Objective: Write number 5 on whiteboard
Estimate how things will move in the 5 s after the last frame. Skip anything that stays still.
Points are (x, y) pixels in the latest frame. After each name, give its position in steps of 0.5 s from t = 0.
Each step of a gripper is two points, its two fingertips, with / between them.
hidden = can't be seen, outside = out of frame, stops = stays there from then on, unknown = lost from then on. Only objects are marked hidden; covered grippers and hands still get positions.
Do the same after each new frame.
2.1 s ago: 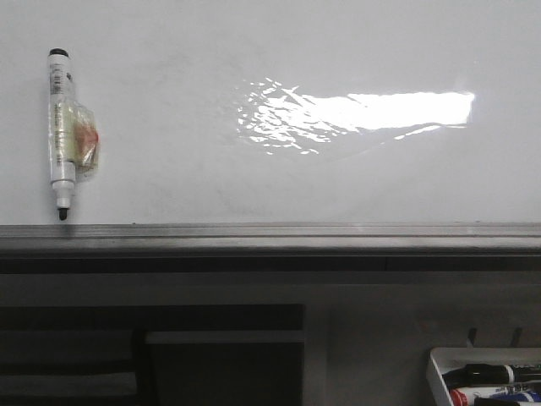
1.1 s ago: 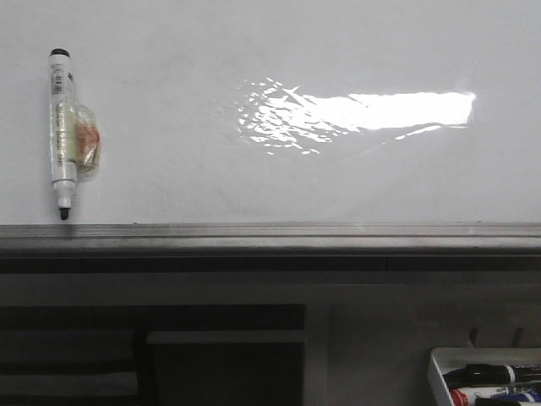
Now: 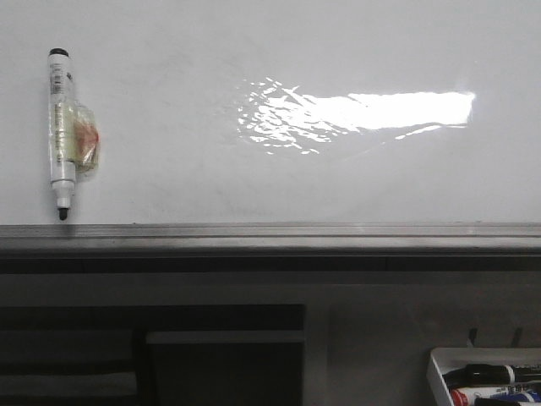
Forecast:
white marker with taped red magnet: (63, 134) (63, 134) (63, 134) (63, 134) (63, 134) (63, 134) (63, 134) (63, 134) (84, 133) (118, 122) (151, 111)
left gripper: outside outside outside outside outside outside (83, 127)/(51, 125) (110, 162)/(61, 145) (96, 178)/(61, 165) (124, 172)/(95, 146) (153, 165)/(128, 127)

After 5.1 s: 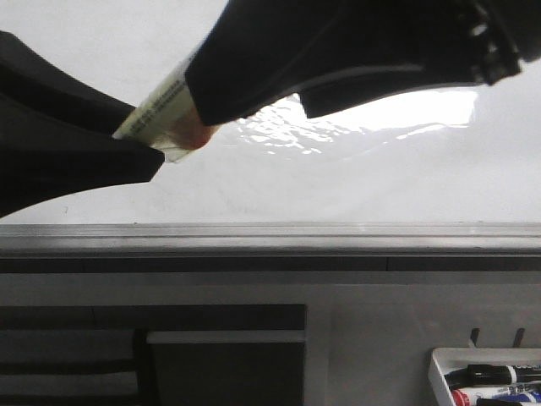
white marker with taped red magnet: (158, 108) (158, 108) (161, 106) (189, 68) (223, 21) (248, 76) (235, 85) (219, 65) (245, 62) (247, 69) (180, 111)
left gripper: (159, 164)/(135, 124) (159, 163)/(135, 123) (165, 177)/(142, 110) (139, 163)/(109, 97) (105, 141)/(65, 85) (98, 136)/(56, 82) (98, 136)/(56, 82) (98, 136)/(55, 82) (97, 135)/(55, 81) (119, 149)/(77, 93) (172, 184)/(134, 126)
right gripper: (196, 100)/(304, 103) (168, 86)/(227, 91) (166, 80)/(214, 87) (194, 48)/(234, 52) (228, 8)/(257, 9) (243, 57)/(276, 61) (231, 64)/(265, 69) (216, 43)/(251, 48) (244, 40)/(276, 46) (246, 44)/(281, 50) (178, 85)/(222, 85)

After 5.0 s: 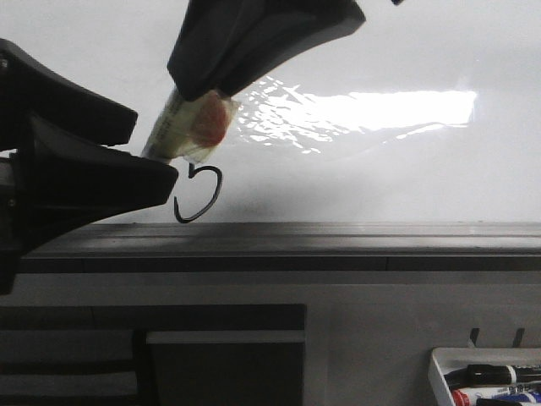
white marker with taped red magnet: (180, 111) (162, 113) (138, 98) (80, 95) (73, 104) (80, 115) stops
left gripper: (172, 184)/(134, 126) (180, 184)/(144, 147) (158, 169)/(120, 148) (106, 152)/(72, 160) (102, 145)/(60, 163) (111, 141)/(58, 163) outside outside outside outside outside
right gripper: (178, 85)/(222, 85) (156, 86)/(205, 87) (144, 73)/(233, 71) outside outside outside outside outside outside outside outside

